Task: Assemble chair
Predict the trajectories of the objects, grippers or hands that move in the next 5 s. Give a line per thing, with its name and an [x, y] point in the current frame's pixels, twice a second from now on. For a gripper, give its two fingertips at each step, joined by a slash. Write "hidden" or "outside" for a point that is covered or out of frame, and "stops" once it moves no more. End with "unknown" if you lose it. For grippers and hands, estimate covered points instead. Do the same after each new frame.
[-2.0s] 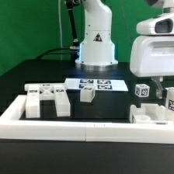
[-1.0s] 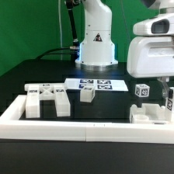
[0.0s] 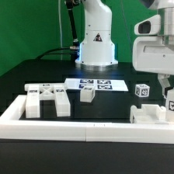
white chair seat: [154, 116] [154, 116] [154, 116] [154, 116] [154, 116] [154, 116] [151, 116] [148, 116] stops
white tagged chair leg: [172, 106] [172, 106] [172, 106] [172, 106] [172, 106] [172, 106] [171, 106] [167, 107] stops
gripper: [171, 96]/outside [169, 95]/outside [161, 95]/outside [162, 97]/outside [166, 97]/outside [171, 97]/outside [169, 96]/outside [160, 96]/outside [154, 89]/outside [141, 79]/[172, 80] [135, 78]/[167, 79]

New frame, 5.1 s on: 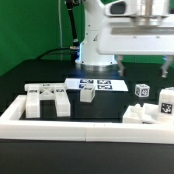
gripper: [124, 75]/[155, 76] [89, 75]/[118, 76] [75, 78]/[102, 79] [68, 80]/[93, 82] [73, 83]/[98, 83] [76, 84]/[101, 83] [75, 88]/[99, 88] [76, 91]/[100, 91] [76, 93]/[100, 94] [83, 93]/[94, 94] [84, 92]/[95, 92]

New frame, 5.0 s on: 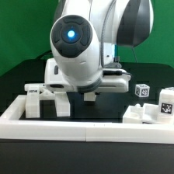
white tagged chair leg: [90, 92] [111, 80] [115, 83] [123, 79] [129, 80] [133, 85] [136, 89] [136, 91] [136, 93] [135, 96] [136, 100]
gripper: [84, 92]/[95, 92] [104, 80]/[116, 81] [109, 81]/[121, 82] [116, 74]/[129, 75] [121, 75]/[135, 76] [130, 74]/[144, 74] [129, 76]/[144, 76] [129, 77]/[144, 77] [129, 80]/[144, 80] [128, 85]/[143, 85] [128, 88]/[143, 89]

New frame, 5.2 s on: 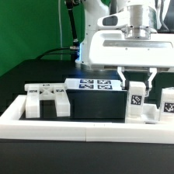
white tagged chair leg: [169, 106] [169, 106] [169, 106] [169, 106] [169, 106] [169, 106] [168, 106] [169, 106] [170, 106] [172, 106] [172, 106]
white tagged chair leg: [136, 101] [135, 101] [135, 101] [135, 101] [135, 101] [135, 101] [135, 101] [135, 101] [136, 101] [139, 101] [140, 101]
gripper: [129, 88]/[144, 89] [123, 89]/[149, 90] [117, 87]/[149, 89] [116, 83]/[148, 85] [118, 89]/[150, 90] [117, 89]/[149, 89] [126, 89]/[141, 89] [127, 89]/[142, 90] [131, 89]/[144, 91] [135, 89]/[145, 91] [136, 88]/[149, 93]

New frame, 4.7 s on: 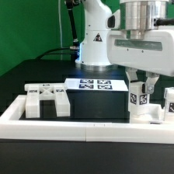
white tagged chair leg: [139, 101] [140, 101] [140, 101] [140, 101] [140, 101] [140, 101] [140, 102] [141, 102] [143, 102] stops
gripper: [137, 89]/[146, 92] [133, 87]/[152, 93] [128, 88]/[158, 92] [126, 90]/[159, 92] [125, 91]/[156, 90] [129, 92]/[150, 91] [133, 92]/[148, 92] [134, 92]/[147, 94] [138, 92]/[147, 94] [131, 91]/[158, 96] [126, 92]/[159, 94]

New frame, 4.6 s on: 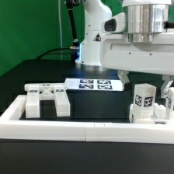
gripper: [130, 91]/[158, 95] [126, 92]/[159, 94] [127, 94]/[159, 93] [135, 94]/[149, 93] [134, 94]/[149, 94] [137, 93]/[150, 95] [140, 93]/[150, 96] [140, 93]/[149, 96] [131, 92]/[159, 97] [128, 94]/[160, 95] [124, 96]/[155, 95]

